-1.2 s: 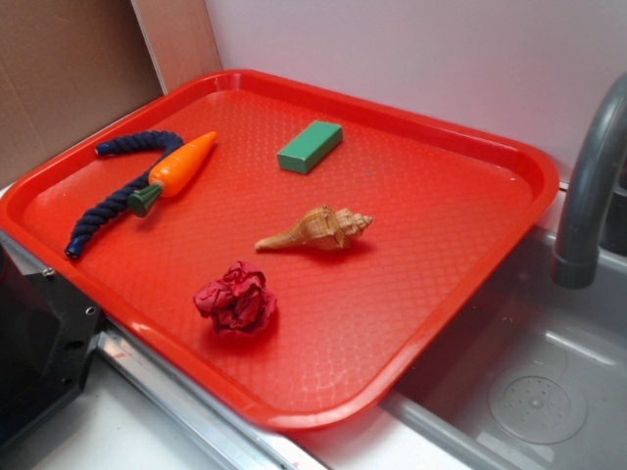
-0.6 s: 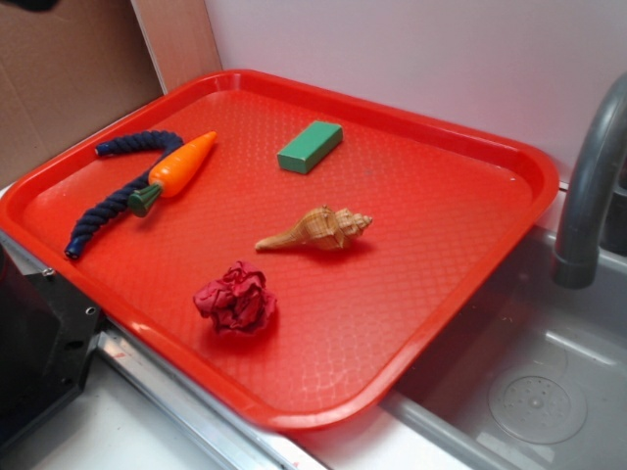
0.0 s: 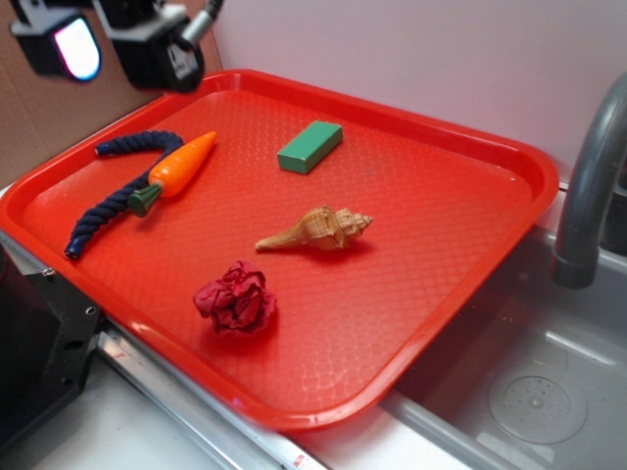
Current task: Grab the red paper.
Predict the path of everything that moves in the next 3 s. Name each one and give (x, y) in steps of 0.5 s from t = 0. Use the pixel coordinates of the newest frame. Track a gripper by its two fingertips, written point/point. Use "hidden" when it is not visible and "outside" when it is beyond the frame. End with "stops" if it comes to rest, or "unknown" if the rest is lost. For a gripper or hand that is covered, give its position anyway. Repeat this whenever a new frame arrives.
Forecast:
crumpled red paper: (236, 299) (236, 299) (235, 302) (233, 304) (229, 309) (228, 309) (229, 303)
robot's right gripper: (107, 64)/(188, 66) (159, 173)/(248, 159) (202, 244)/(290, 244) (216, 286)/(301, 295) (214, 301)/(298, 314) (224, 305)/(296, 317) (223, 244)/(279, 262)

